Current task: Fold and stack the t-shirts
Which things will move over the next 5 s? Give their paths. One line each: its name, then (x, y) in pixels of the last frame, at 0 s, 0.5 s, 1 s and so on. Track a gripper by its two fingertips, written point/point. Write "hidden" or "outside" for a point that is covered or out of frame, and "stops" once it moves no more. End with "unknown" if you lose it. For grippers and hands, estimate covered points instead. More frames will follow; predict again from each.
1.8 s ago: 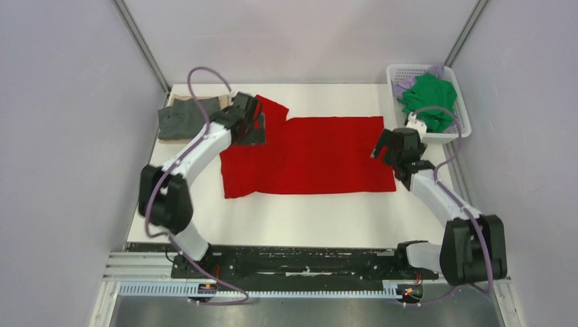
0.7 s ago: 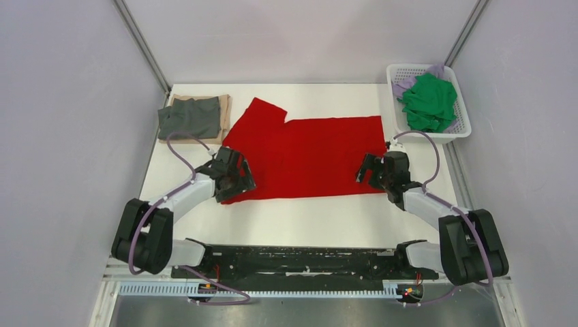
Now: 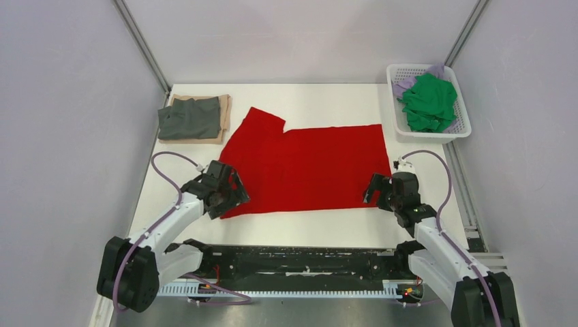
red t-shirt: (302, 167) (302, 167) (302, 167) (302, 168) (300, 173) (297, 182) (298, 188) stops
robot's left gripper: (224, 212)/(246, 200) (245, 182)/(267, 171) (232, 187)/(255, 175) (251, 183)/(272, 173) (246, 200)/(266, 190) (239, 209)/(260, 198) (232, 199)/(254, 188) (240, 154)/(264, 144) (244, 116)/(265, 112) (248, 125)/(260, 123) (256, 129)/(256, 129)
robot's right gripper: (364, 194)/(387, 200) (348, 181)/(371, 184) (346, 182)/(369, 184) (345, 182)/(368, 184) (349, 195)/(372, 198) (346, 209)/(368, 211) (350, 229)/(374, 229) (340, 182)/(366, 181) (359, 159)/(385, 163) (365, 164)/(392, 168) (370, 163)/(397, 169)

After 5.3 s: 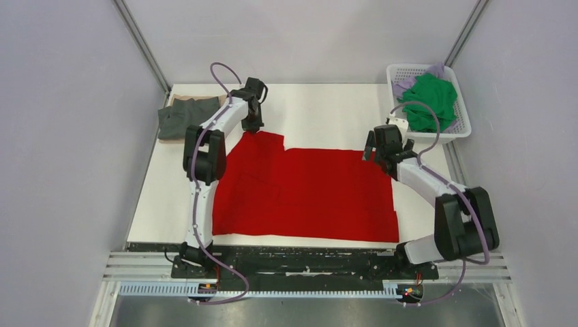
red t-shirt: (301, 191) (301, 191) (301, 191) (301, 192) (301, 193) (303, 195) (304, 202) stops
robot's left gripper: (255, 132)/(255, 132) (253, 135)/(253, 135) (251, 141)/(251, 141) (249, 144)/(249, 144) (248, 145)/(248, 145) (241, 159)/(241, 159) (233, 176)/(233, 176) (231, 191)/(232, 191) (226, 217)/(246, 204) (244, 192)/(264, 180) (259, 201)/(280, 195)
robot's right gripper: (372, 154)/(398, 160) (370, 143)/(393, 149) (374, 149)/(393, 155) (380, 152)/(389, 156) (380, 151)/(381, 151) (377, 152)/(377, 153) (382, 163)/(383, 163) (384, 177)/(385, 177) (375, 193)/(401, 197) (362, 179)/(389, 181) (357, 181)/(383, 182)

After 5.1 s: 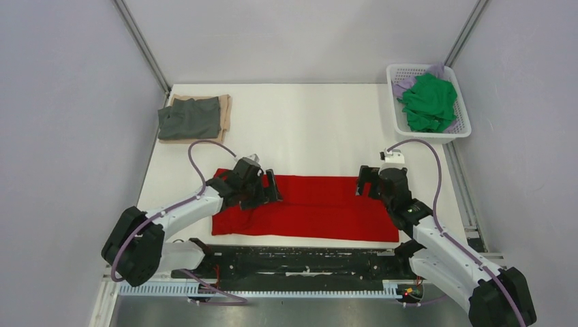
red t-shirt: (304, 206) (304, 206) (304, 206) (304, 206) (304, 206) (306, 205) (308, 180) (308, 160) stops
robot's left gripper: (259, 204)/(281, 198) (263, 220)/(286, 218) (264, 215)/(287, 215) (274, 209)/(297, 207) (277, 205)/(299, 204) (247, 200)/(267, 188) (280, 134)/(297, 121) (313, 103)/(322, 88) (316, 107)/(330, 94) (266, 147)/(287, 138) (257, 201)/(279, 194)
robot's right gripper: (357, 181)/(383, 181) (356, 183)/(381, 183) (354, 183)/(379, 182) (351, 185)/(376, 184) (351, 188)/(376, 185) (337, 191)/(360, 187) (326, 202)/(345, 194) (307, 221)/(320, 207) (317, 208)/(335, 194) (310, 223)/(321, 209) (317, 224)/(322, 218)

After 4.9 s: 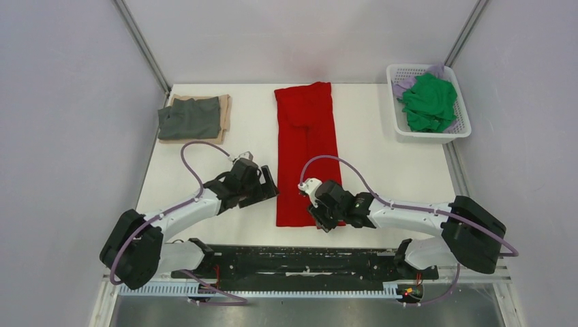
robot's left gripper: (257, 199)/(278, 192) (256, 202)/(278, 195) (253, 201)/(276, 194) (253, 202)/(275, 195) (255, 204)/(278, 197) (262, 215)/(284, 211) (273, 222)/(283, 219) (281, 222)/(281, 222) (280, 223)/(280, 223) (282, 226)/(282, 226) (286, 193)/(286, 193)
robot's right gripper: (317, 225)/(322, 218) (316, 223)/(320, 219) (317, 222)/(318, 222) (313, 215)/(313, 214) (306, 223)/(314, 215) (310, 207)/(332, 193) (331, 212)/(351, 206) (335, 219)/(346, 215) (335, 222)/(337, 221) (334, 230)/(334, 230) (331, 199)/(331, 199)

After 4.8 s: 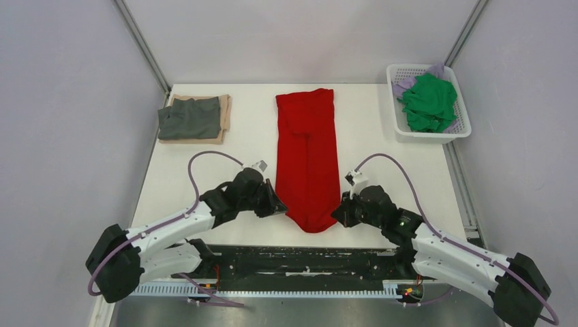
red t-shirt: (307, 161) (307, 147) (307, 140) (306, 137) (306, 136) (306, 136) (306, 136) (306, 138) (309, 140) (309, 140) (306, 157)
robot's left gripper: (287, 208)/(287, 208) (283, 167)/(283, 167) (285, 145)/(285, 145) (280, 138)/(282, 138) (269, 139)/(288, 128) (266, 179)/(287, 172) (265, 180)/(285, 172) (266, 182)/(287, 174) (272, 183)/(284, 177) (282, 183)/(282, 183) (276, 192)/(276, 192)
robot's right gripper: (332, 214)/(332, 214) (333, 174)/(333, 174) (332, 150)/(332, 150) (330, 142)/(331, 142) (327, 136)/(348, 135) (334, 173)/(354, 175) (331, 176)/(341, 178) (336, 180)/(336, 180) (338, 184)/(338, 184) (338, 184)/(338, 184) (331, 200)/(332, 200)

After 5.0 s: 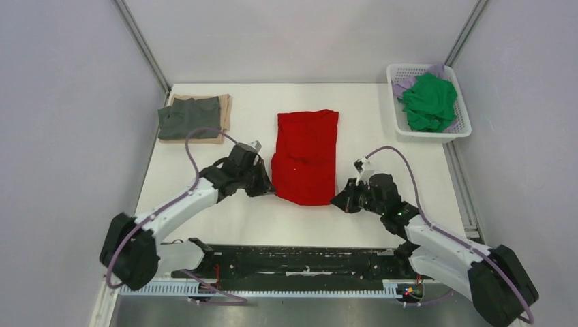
red t-shirt: (305, 158) (298, 164) (294, 166) (294, 163) (294, 158) (294, 155) (294, 155) (294, 155) (297, 173) (301, 188) (303, 191)
robot's left gripper: (275, 191)/(275, 191) (262, 188)/(262, 188) (260, 171)/(260, 171) (260, 147)/(260, 147) (261, 132)/(261, 132) (264, 131)/(264, 131) (251, 130)/(271, 119) (269, 133)/(287, 123) (269, 147)/(287, 137) (259, 170)/(281, 163) (255, 181)/(278, 175)
robot's right gripper: (330, 201)/(331, 201) (328, 200)/(328, 200) (327, 178)/(327, 178) (330, 151)/(330, 151) (327, 135)/(327, 135) (325, 132)/(326, 132) (316, 124)/(336, 125) (301, 127)/(317, 127) (305, 144)/(321, 144) (313, 169)/(330, 167) (343, 166)/(364, 164)

